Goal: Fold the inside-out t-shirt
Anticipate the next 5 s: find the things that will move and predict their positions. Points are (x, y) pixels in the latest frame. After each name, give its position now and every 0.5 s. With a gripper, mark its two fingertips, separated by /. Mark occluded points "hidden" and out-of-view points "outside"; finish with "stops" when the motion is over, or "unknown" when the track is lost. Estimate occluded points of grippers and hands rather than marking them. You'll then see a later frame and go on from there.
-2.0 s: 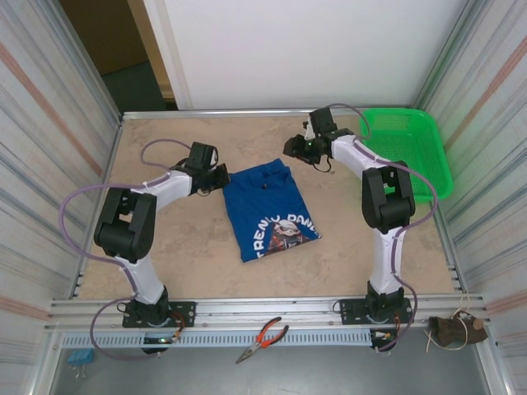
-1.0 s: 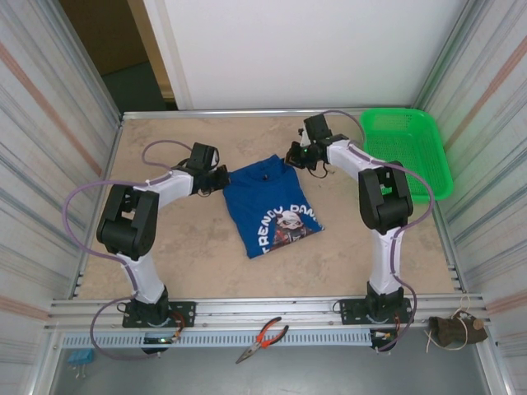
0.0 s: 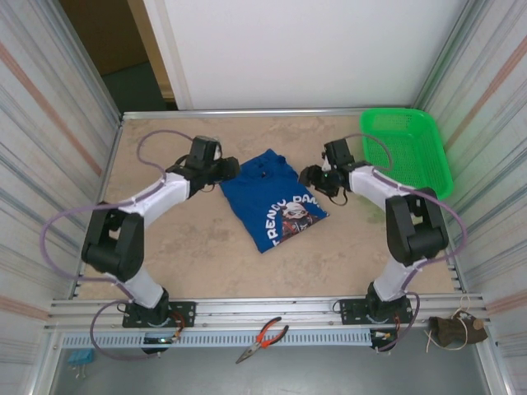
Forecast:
blue t-shirt: (272, 199) (276, 201) (280, 206) (280, 208) (280, 208) (281, 207) (283, 202) (284, 195) stops
robot's left gripper: (226, 171)/(237, 168) (268, 225)/(280, 225) (249, 230)/(261, 231) (229, 189)/(243, 186) (234, 176)/(246, 173) (242, 179)/(246, 178) (241, 173)/(241, 173) (238, 171)/(244, 168) (231, 166)/(246, 161) (241, 169)/(255, 165) (248, 168)/(257, 166)
robot's right gripper: (302, 181)/(316, 188) (316, 208)/(318, 209) (314, 234)/(320, 237) (318, 172)/(332, 180) (308, 177)/(318, 183) (309, 180)/(309, 180) (315, 162)/(315, 162) (308, 155)/(319, 161) (306, 148)/(325, 156) (294, 158)/(313, 166) (288, 160)/(298, 163)

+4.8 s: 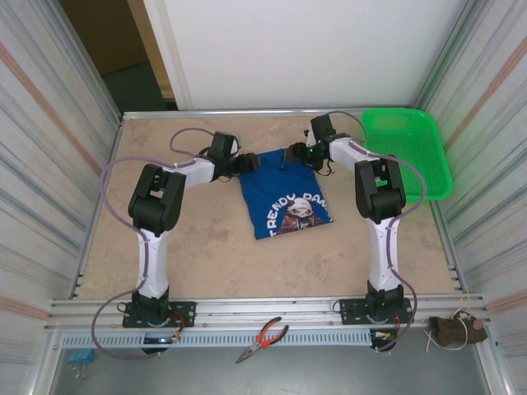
blue t-shirt: (285, 193) (286, 193) (281, 172) (276, 145) (276, 156) (279, 196) (282, 192) stops
robot's left gripper: (243, 168)/(257, 165) (254, 167)/(255, 167) (255, 146)/(255, 146) (251, 109)/(251, 109) (257, 161)/(258, 161) (257, 180)/(257, 180) (259, 179)/(260, 179) (239, 157)/(256, 156) (262, 189)/(276, 186) (264, 172)/(277, 169) (256, 168)/(269, 164)
robot's right gripper: (288, 159)/(302, 164) (294, 162)/(294, 163) (303, 149)/(303, 149) (299, 115)/(299, 116) (299, 162)/(300, 162) (304, 178)/(305, 178) (306, 175)/(308, 176) (314, 155)/(321, 159) (302, 182)/(302, 182) (305, 160)/(305, 160) (301, 160)/(302, 160)

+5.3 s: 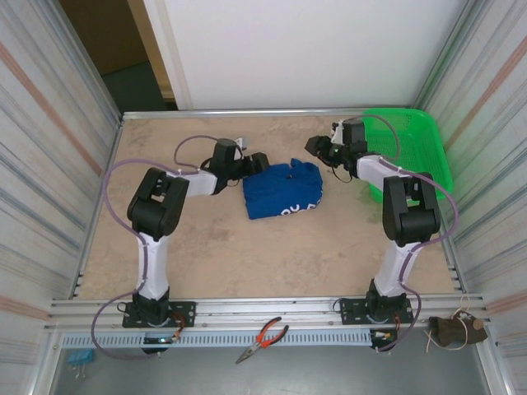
blue t-shirt: (282, 189) (282, 189) (283, 188) (285, 188) (286, 187) (287, 183) (254, 169) (196, 162) (190, 167) stops
robot's left gripper: (255, 166)/(268, 162) (256, 163)/(268, 160) (254, 173)/(267, 169) (244, 180)/(259, 176) (244, 191)/(261, 187) (270, 186)/(276, 185) (233, 154)/(234, 154) (175, 158)/(178, 157) (146, 154)/(170, 147) (157, 180)/(185, 178) (150, 197)/(177, 193)
robot's right gripper: (306, 146)/(314, 152) (307, 163)/(312, 165) (312, 158)/(312, 158) (317, 158)/(326, 163) (308, 181)/(312, 183) (312, 180)/(315, 182) (313, 155)/(327, 164) (324, 185)/(341, 193) (328, 186)/(352, 197) (358, 185)/(388, 195) (356, 189)/(384, 193)

